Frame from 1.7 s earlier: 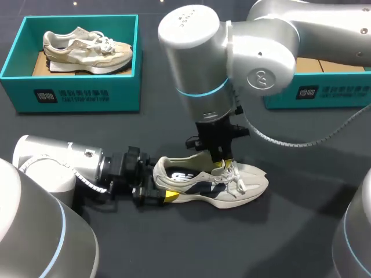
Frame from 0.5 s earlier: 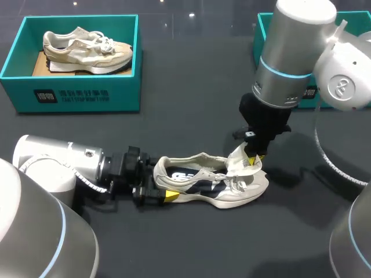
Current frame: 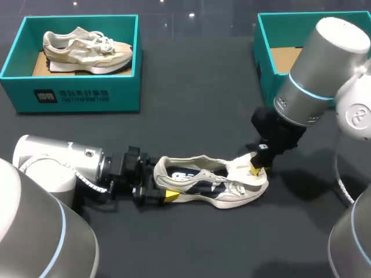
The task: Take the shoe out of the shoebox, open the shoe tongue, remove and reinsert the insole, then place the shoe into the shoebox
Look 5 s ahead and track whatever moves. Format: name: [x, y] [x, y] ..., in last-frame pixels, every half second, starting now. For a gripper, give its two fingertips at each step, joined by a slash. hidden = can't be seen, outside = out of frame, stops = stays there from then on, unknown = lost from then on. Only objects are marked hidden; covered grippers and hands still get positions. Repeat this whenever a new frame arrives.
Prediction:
robot's right gripper: [253, 173]/[254, 173] [254, 178]/[265, 177] [259, 165]/[272, 163] [258, 143]/[271, 136] [230, 128]/[230, 128] [220, 133]/[220, 133] [198, 146]/[198, 146] [189, 155]/[189, 155] [192, 158]/[192, 158] [187, 166]/[187, 166] [190, 173]/[190, 173]

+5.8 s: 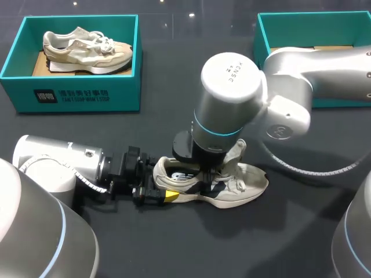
black insole with blue edge: [210, 182] [210, 182] [210, 183] [210, 184] [210, 183] [209, 181] [208, 178] [207, 176] [205, 174] [200, 171] [194, 168]
robot's right gripper: [202, 176]/[202, 174] [206, 181]/[207, 172] [206, 186]/[207, 177] [205, 187]/[206, 184] [206, 188]/[206, 185] [212, 181]/[211, 180] [208, 172]/[208, 171] [203, 165]/[203, 164] [209, 167]/[209, 166] [202, 163]/[201, 162] [192, 159]/[191, 158]

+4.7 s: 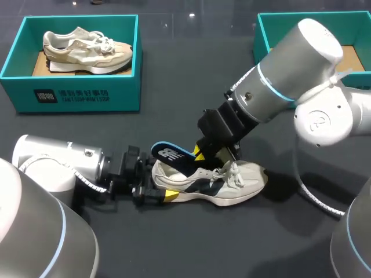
black insole with blue edge: [198, 170] [193, 167] [192, 165] [191, 165] [191, 165] [191, 165] [191, 165] [191, 165] [191, 165] [187, 160] [183, 155]
robot's right gripper: [196, 160]/[196, 159] [193, 160]/[190, 154] [193, 169]/[188, 144] [190, 167]/[184, 141] [180, 164]/[183, 143] [183, 163]/[186, 149] [179, 163]/[181, 153] [176, 168]/[177, 160] [173, 166]/[173, 160] [171, 163]/[171, 162] [163, 154]/[163, 153]

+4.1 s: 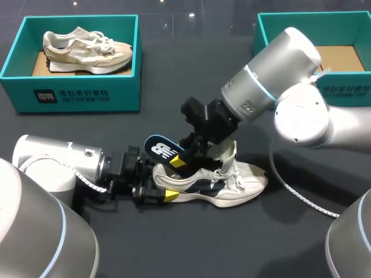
black insole with blue edge: [191, 165] [186, 159] [182, 153] [178, 148] [182, 138] [187, 127] [193, 112] [208, 109] [234, 112] [249, 117] [256, 120]
robot's right gripper: [172, 165]/[172, 159] [171, 163]/[171, 161] [163, 154]/[163, 153] [158, 143]/[158, 141] [165, 127]/[165, 125] [165, 120]/[165, 119] [177, 106]/[176, 105] [188, 90]/[188, 89] [220, 95]/[220, 94] [236, 97]/[236, 96] [243, 101]/[243, 100]

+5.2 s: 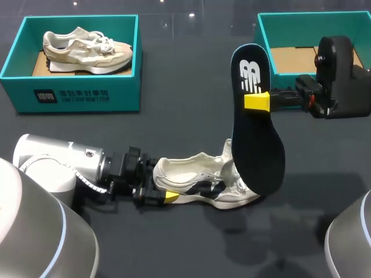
robot's left gripper: [180, 172]/[178, 195] [174, 171]/[173, 197] [161, 168]/[156, 195] [158, 164]/[149, 190] [160, 160]/[155, 187] [162, 157]/[158, 183] [165, 160]/[162, 187] [171, 150]/[169, 178] [183, 143]/[180, 168] [196, 151]/[195, 170] [196, 162]/[196, 175]

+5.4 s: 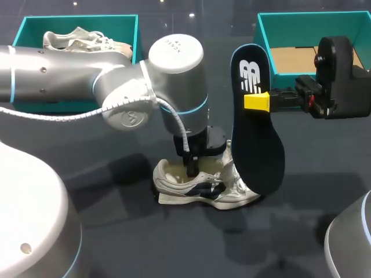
white sneaker with navy logo: [210, 182] [207, 183] [199, 182] [191, 180] [180, 171] [173, 168] [175, 174] [181, 179] [188, 184] [192, 187] [192, 187]
robot's left gripper: [195, 168]/[195, 178] [196, 173]/[196, 174] [191, 166]/[190, 167] [185, 159]/[184, 160] [180, 153]/[179, 154] [176, 148]/[174, 148] [180, 156]/[179, 156] [192, 166]/[191, 166] [197, 171]/[196, 171] [199, 173]/[198, 173] [207, 174]/[197, 173]

